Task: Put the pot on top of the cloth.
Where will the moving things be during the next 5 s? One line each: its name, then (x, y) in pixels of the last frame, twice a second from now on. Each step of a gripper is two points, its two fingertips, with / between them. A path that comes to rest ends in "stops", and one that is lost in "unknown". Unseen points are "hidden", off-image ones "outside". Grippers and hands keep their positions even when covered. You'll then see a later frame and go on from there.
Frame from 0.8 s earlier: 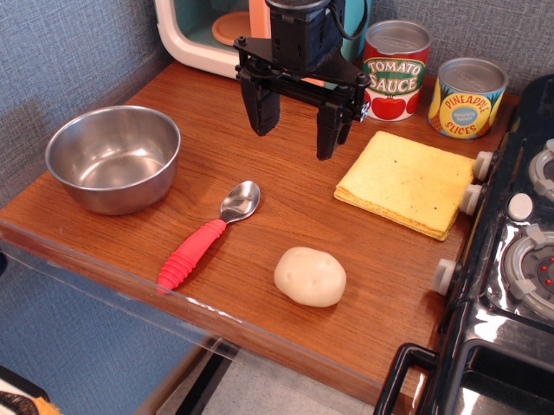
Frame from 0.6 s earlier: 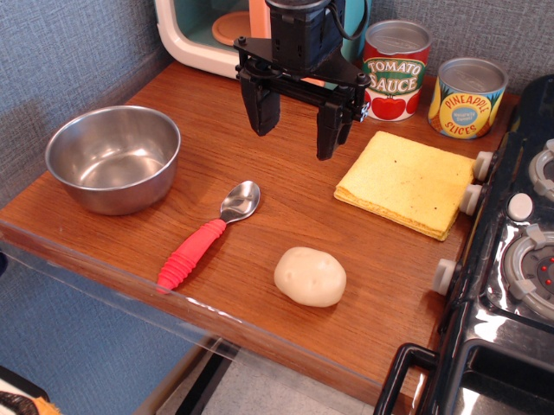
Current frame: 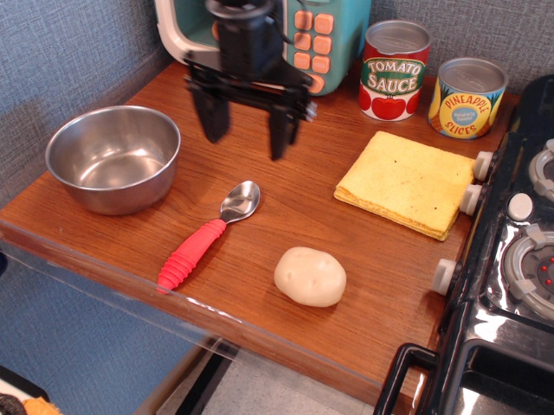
steel pot: (114, 160) (114, 160) (114, 160) (113, 160) (132, 152) (190, 133) (248, 113) (310, 117) (375, 135) (372, 136) (366, 138)
folded yellow cloth: (408, 183) (408, 183) (408, 183) (408, 183) (408, 183) (408, 183) (408, 183) (406, 183) (403, 181) (380, 173) (373, 171)
black robot gripper: (215, 142)/(277, 159) (157, 148)/(216, 163) (151, 169)/(199, 183) (148, 186)/(182, 197) (179, 175)/(194, 184) (233, 157)/(248, 166) (288, 139)/(303, 148) (347, 145)/(361, 154) (408, 166)/(421, 176) (403, 169)/(415, 179) (395, 145)/(433, 169)

